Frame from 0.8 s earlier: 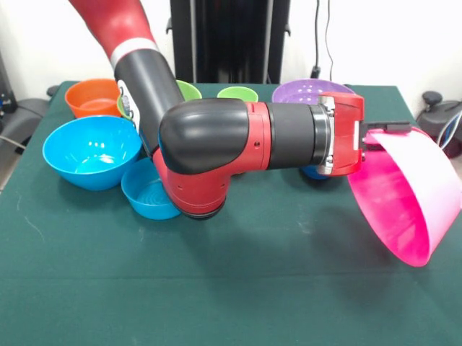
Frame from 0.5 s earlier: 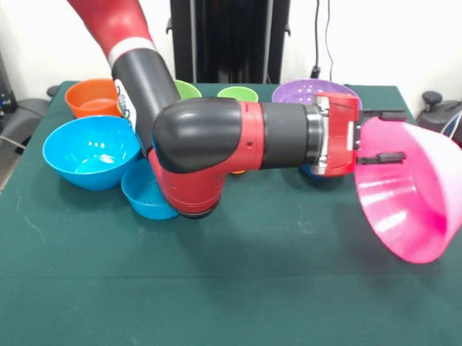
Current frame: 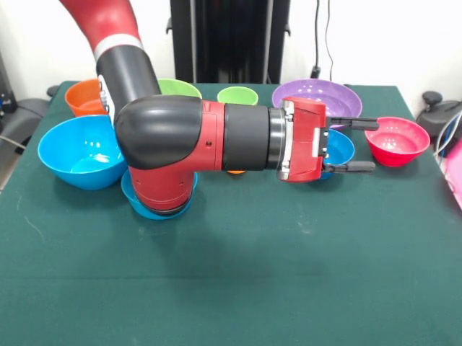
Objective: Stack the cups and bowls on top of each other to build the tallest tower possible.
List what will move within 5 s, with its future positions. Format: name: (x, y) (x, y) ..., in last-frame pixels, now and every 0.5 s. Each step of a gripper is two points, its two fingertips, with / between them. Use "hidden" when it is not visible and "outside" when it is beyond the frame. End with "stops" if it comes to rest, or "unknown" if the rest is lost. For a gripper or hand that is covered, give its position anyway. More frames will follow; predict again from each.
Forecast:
small pink-red bowl: (397, 141) (397, 141) (397, 141) (397, 141) (397, 141) (397, 141) (391, 137) (383, 132) stops
gripper: (378, 124)/(375, 157) (378, 125)/(375, 157) (378, 125)/(375, 158) (380, 133)/(375, 165) (395, 197)/(382, 225) (459, 203)/(440, 220) (437, 135)/(418, 145) (370, 116)/(348, 121) (315, 95)/(288, 97) (301, 73)/(273, 73) (314, 55)/(286, 56)

